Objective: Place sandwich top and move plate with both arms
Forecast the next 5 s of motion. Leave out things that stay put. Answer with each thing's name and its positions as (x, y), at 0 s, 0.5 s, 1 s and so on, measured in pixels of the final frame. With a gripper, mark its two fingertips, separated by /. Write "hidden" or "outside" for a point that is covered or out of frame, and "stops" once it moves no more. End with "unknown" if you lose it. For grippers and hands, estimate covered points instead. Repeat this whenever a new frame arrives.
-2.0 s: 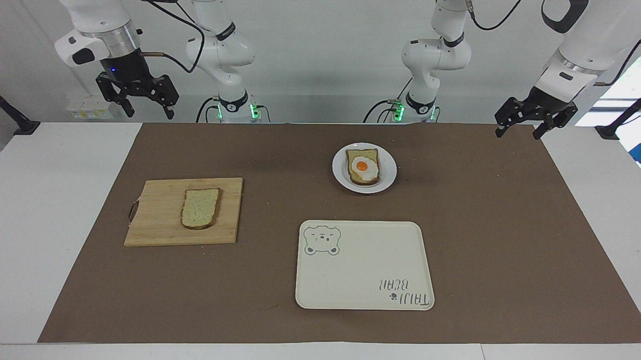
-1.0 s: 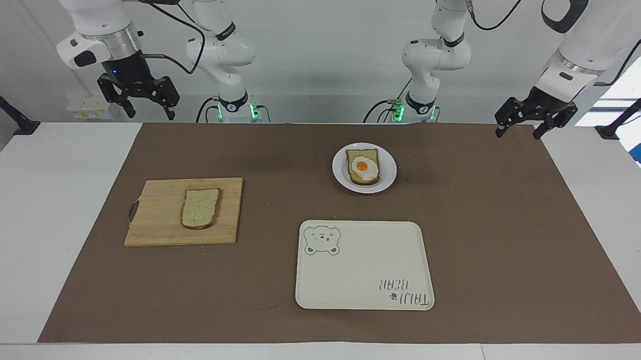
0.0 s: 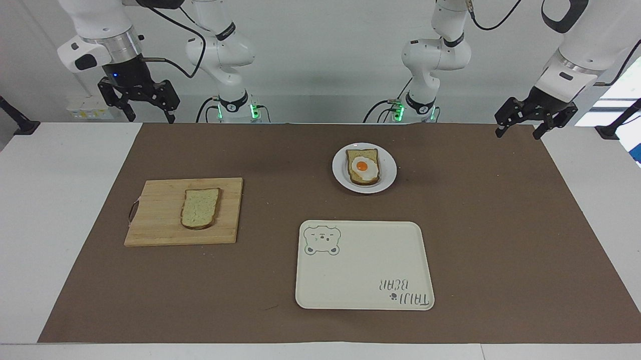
robot's right gripper: (134, 120)/(171, 122) (134, 139)/(171, 141) (138, 155)/(175, 156) (144, 185)/(179, 182) (147, 206)/(181, 201) (158, 220)/(190, 216) (161, 220)/(190, 214) (170, 219)/(197, 213) (182, 219)/(190, 217) (184, 219)/(186, 218) (182, 217)/(183, 217)

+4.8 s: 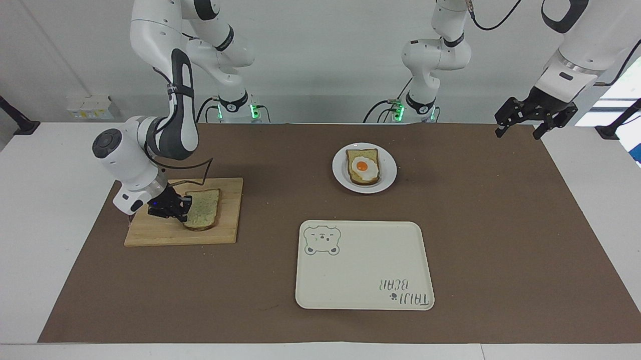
plain bread slice: (200, 209) (197, 198) (198, 187) (221, 174) (264, 161) (301, 146) (329, 137) (353, 140) (364, 150) (364, 157) (365, 160)
robot's left gripper: (500, 135)/(535, 136) (500, 135)/(535, 136) (500, 135)/(535, 136) (500, 135)/(535, 136) (500, 135)/(535, 136) (500, 135)/(535, 136) (500, 135)/(535, 136) (500, 135)/(535, 136) (492, 133)/(526, 138) (481, 141)/(511, 150) (481, 144)/(509, 155)
robot's right gripper: (183, 219)/(185, 219) (179, 208)/(180, 207) (178, 189)/(179, 188) (201, 178)/(203, 178) (252, 166)/(253, 166) (286, 151)/(287, 150) (315, 142)/(316, 141) (346, 143)/(348, 143) (355, 151)/(356, 150) (351, 158)/(352, 158) (351, 166)/(352, 166)

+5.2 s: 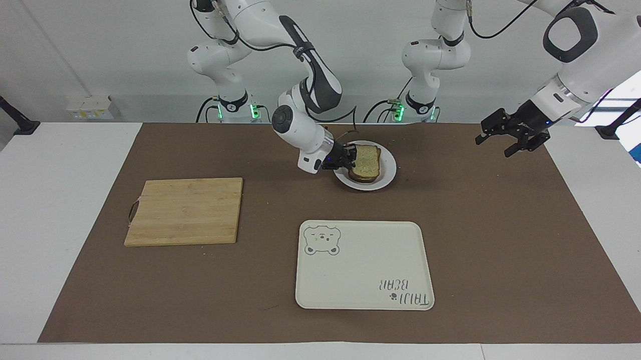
robot's left gripper: (479, 143)/(505, 154) (477, 141)/(503, 153) (469, 141)/(492, 154) (464, 144)/(485, 160) (452, 147)/(472, 164) (439, 157)/(457, 173) (421, 171)/(436, 184) (413, 175)/(427, 186) (407, 173)/(420, 183) (394, 164)/(407, 174) (385, 159)/(394, 167)
robot's right gripper: (350, 167)/(354, 165) (341, 178)/(362, 167) (311, 198)/(336, 186) (269, 209)/(296, 198) (234, 205)/(264, 195) (194, 195)/(228, 188) (156, 169)/(193, 165) (142, 140)/(178, 140) (140, 126)/(176, 126) (138, 116)/(175, 116) (138, 109)/(174, 111)

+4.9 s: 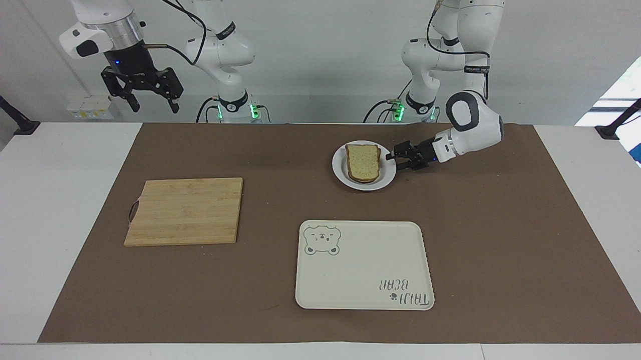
plain bread slice: (364, 162) (360, 162) (359, 161) (359, 163) (366, 166) (374, 171) (381, 182) (389, 205) (393, 226) (396, 246) (381, 255)
white round plate: (365, 166) (362, 165) (361, 164) (362, 166) (369, 169) (375, 174) (382, 185) (390, 207) (395, 229) (398, 248) (384, 258)
bread slice with fried egg: (364, 165) (362, 165) (360, 164) (360, 166) (367, 168) (374, 173) (381, 184) (389, 206) (393, 227) (396, 246) (381, 255)
robot's left gripper: (387, 159)/(397, 168) (386, 162)/(389, 166) (386, 163)/(387, 164) (388, 164)/(388, 164) (395, 163)/(396, 164) (403, 169)/(404, 169) (412, 178)/(413, 178) (421, 194)/(422, 195) (426, 216)/(426, 217) (428, 232)/(429, 232) (414, 241)/(414, 241)

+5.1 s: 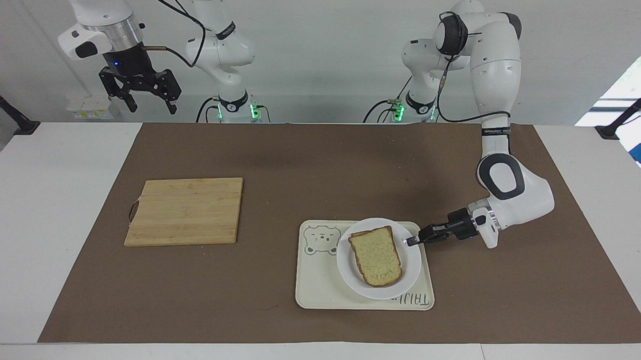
plain bread slice: (376, 256) (365, 257) stops
white round plate: (379, 259) (367, 260) stops
bread slice with fried egg: (376, 256) (365, 257) stops
robot's left gripper: (408, 243)/(409, 244) (392, 246)/(393, 246) (393, 244)/(402, 247) (413, 231)/(429, 234) (442, 217)/(468, 219) (478, 184)/(510, 185) (489, 161)/(523, 162) (493, 149)/(527, 150) (493, 149)/(527, 150) (498, 144)/(532, 145) (497, 128)/(532, 128)

